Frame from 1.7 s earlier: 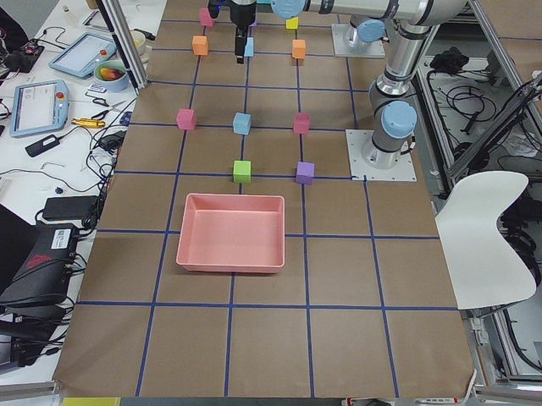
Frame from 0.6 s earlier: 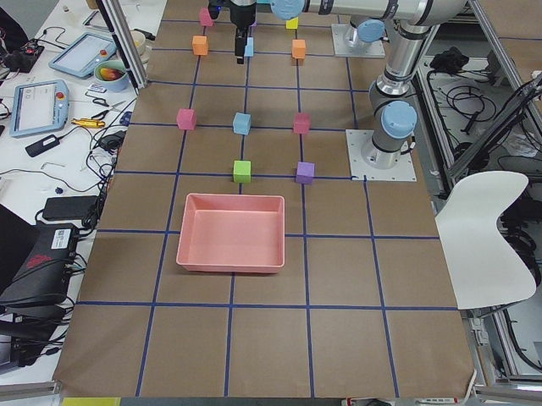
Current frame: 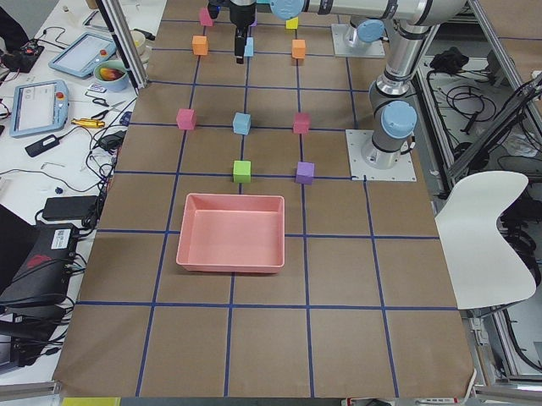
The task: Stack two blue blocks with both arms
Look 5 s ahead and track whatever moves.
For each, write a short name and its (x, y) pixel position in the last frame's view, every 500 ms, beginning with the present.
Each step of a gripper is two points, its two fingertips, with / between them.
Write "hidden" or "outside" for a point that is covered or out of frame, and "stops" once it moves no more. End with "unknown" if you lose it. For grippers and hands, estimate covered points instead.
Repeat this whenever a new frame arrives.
light blue block: (246, 47) (246, 47) (246, 47) (246, 47) (252, 50) (261, 54) (272, 63) (283, 76) (285, 80) hidden hidden
left gripper: (240, 63)/(240, 56) (240, 63)/(240, 56) (240, 63)/(240, 56) (240, 63)/(240, 55) (240, 67)/(240, 59) (240, 75)/(240, 67) (239, 86)/(239, 78) (238, 102)/(238, 93) (238, 111)/(237, 102) (239, 117)/(238, 108) (239, 123)/(238, 114)
right gripper: (246, 45)/(246, 38) (246, 47)/(246, 41) (247, 49)/(246, 43) (248, 49)/(246, 43) (253, 52)/(252, 46) (262, 57)/(260, 50) (272, 65)/(272, 58) (283, 78)/(282, 71) (285, 82)/(283, 75) (282, 77)/(280, 70) (279, 72)/(278, 65)

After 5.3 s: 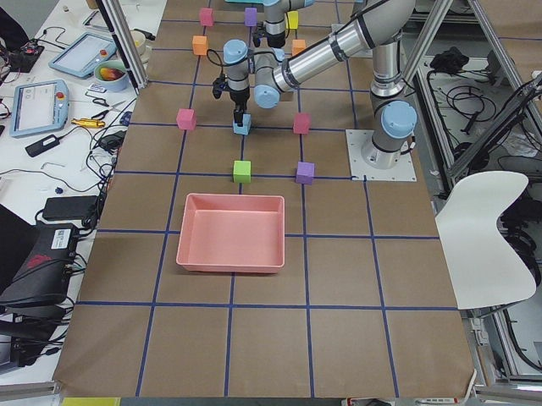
light blue block: (242, 124) (242, 124) (242, 124) (248, 103) (263, 69) (278, 68) (282, 69) (285, 71) stops
left gripper: (240, 126)/(239, 117) (239, 127)/(239, 119) (239, 129)/(239, 121) (246, 108)/(246, 100) (262, 73)/(262, 66) (278, 72)/(277, 65) (282, 74)/(281, 67) (284, 76)/(283, 68) (286, 78)/(285, 70) (284, 74)/(283, 67) (281, 71)/(280, 63)

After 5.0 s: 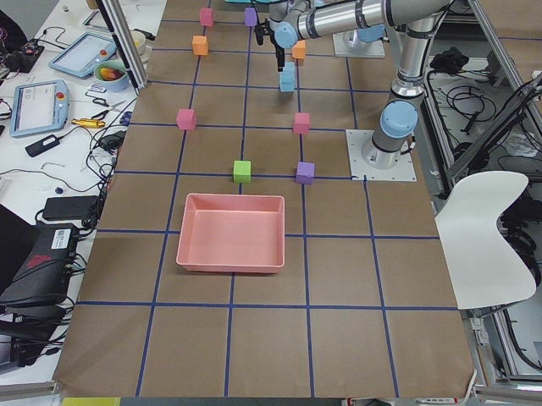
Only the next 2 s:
left gripper: (281, 71)/(280, 63) (269, 73)/(268, 65) (259, 73)/(258, 64) (252, 67)/(252, 59) (247, 63)/(248, 55)

